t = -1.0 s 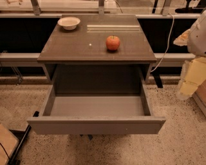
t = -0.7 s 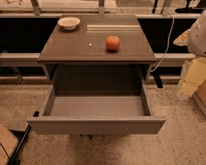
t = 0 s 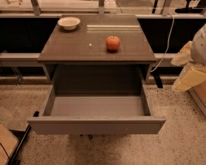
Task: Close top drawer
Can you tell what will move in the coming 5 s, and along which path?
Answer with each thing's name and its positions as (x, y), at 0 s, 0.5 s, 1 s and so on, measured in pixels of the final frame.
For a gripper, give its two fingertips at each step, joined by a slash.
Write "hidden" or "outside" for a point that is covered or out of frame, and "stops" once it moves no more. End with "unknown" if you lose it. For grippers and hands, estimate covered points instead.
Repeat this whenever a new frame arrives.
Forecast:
grey top drawer: (97, 103) (97, 103) (97, 103) (97, 103) (97, 103) (97, 103) (97, 102) (97, 98) (98, 95) (97, 91) (97, 89)
robot gripper with yellow fingers: (172, 63)/(174, 89) (168, 73)/(169, 82) (161, 84)/(163, 88) (149, 103)/(150, 106) (138, 118)/(138, 121) (137, 120)/(138, 123) (135, 124)/(136, 127) (133, 121)/(134, 124) (131, 118)/(132, 121) (129, 113)/(130, 115) (128, 111)/(129, 114)

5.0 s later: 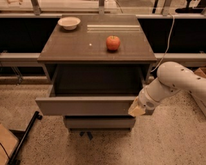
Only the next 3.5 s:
grey top drawer: (97, 89) (97, 88) (97, 84) (97, 79) (97, 76) (97, 74) stops
robot gripper with yellow fingers: (128, 111)/(129, 114) (126, 107)/(127, 109) (126, 101)/(126, 104) (126, 98)/(127, 101) (126, 94)/(126, 96) (126, 91)/(126, 95) (126, 89)/(125, 99) (126, 88)/(125, 101)

